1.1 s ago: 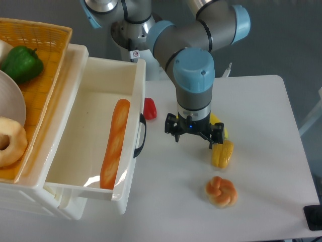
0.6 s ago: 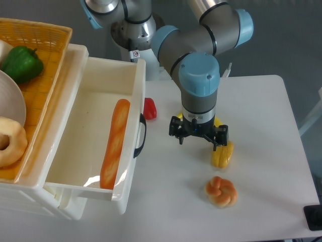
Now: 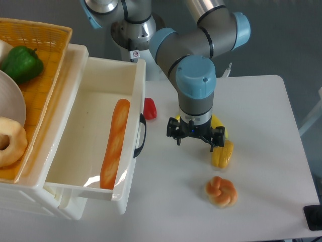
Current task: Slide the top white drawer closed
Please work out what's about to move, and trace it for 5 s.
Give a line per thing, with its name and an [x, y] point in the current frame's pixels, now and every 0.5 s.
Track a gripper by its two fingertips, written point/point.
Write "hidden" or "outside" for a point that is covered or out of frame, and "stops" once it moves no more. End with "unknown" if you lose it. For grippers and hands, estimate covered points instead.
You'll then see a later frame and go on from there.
white drawer with black handle: [97, 132] [97, 132] [97, 132] [97, 132] [97, 132] [96, 132] [92, 133] [84, 133] [72, 132] [65, 131] [58, 129]
baguette: [115, 144] [115, 144] [115, 144] [115, 144] [115, 144] [114, 144] [110, 145] [101, 145] [90, 144] [83, 143] [75, 142]
gripper: [210, 148]/[180, 142] [208, 149]/[178, 143] [206, 150]/[177, 148] [198, 152]/[169, 151] [191, 152]/[162, 150] [186, 152]/[157, 150] [182, 153]/[153, 150] [174, 153]/[145, 150] [162, 153]/[132, 149] [156, 154]/[126, 149] [147, 154]/[118, 149]

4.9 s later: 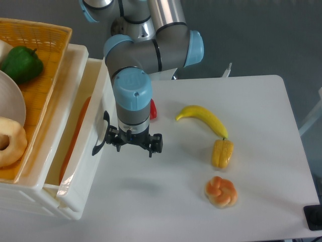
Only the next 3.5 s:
white drawer with black handle: [59, 130] [53, 129] [48, 128] [46, 128] stops
gripper: [150, 154]/[120, 149] [143, 154]/[113, 148] [139, 153]/[110, 147] [137, 153]/[108, 147] [136, 153]/[107, 147] [135, 152]/[106, 147] [145, 153]/[115, 148] [177, 148]/[147, 144]

